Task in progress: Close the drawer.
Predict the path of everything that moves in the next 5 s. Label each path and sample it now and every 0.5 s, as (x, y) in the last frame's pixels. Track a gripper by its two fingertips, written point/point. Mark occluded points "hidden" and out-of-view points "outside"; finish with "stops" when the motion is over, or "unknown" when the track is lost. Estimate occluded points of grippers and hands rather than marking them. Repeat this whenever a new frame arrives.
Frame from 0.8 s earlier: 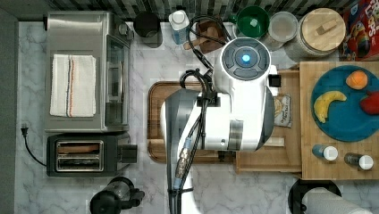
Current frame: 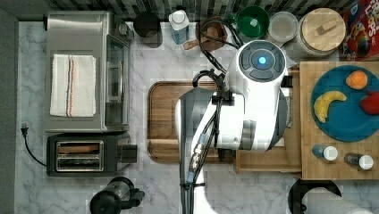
wooden drawer: (268, 121) (268, 121) (268, 121) (268, 121) (268, 121) (268, 121) (269, 121) (273, 121) (288, 121) (306, 121) (328, 121)
bag of potato chips: (265, 109) (265, 109) (265, 109) (265, 109) (265, 109) (265, 109) (266, 109) (270, 109) (285, 109) (299, 109) hidden
pale rectangular bar: (267, 141) (267, 141) (267, 141) (267, 141) (267, 141) (267, 141) (268, 141) (272, 141) (287, 142) (301, 142) hidden
gripper: (238, 101)/(231, 95) (242, 105)/(217, 94) (226, 107)/(201, 103) (199, 108)/(191, 108) (199, 109)/(194, 109) (203, 124)/(199, 124) (214, 131)/(209, 131) (227, 107)/(222, 108) (238, 104)/(234, 105) (258, 104)/(253, 105) (278, 104)/(274, 105)

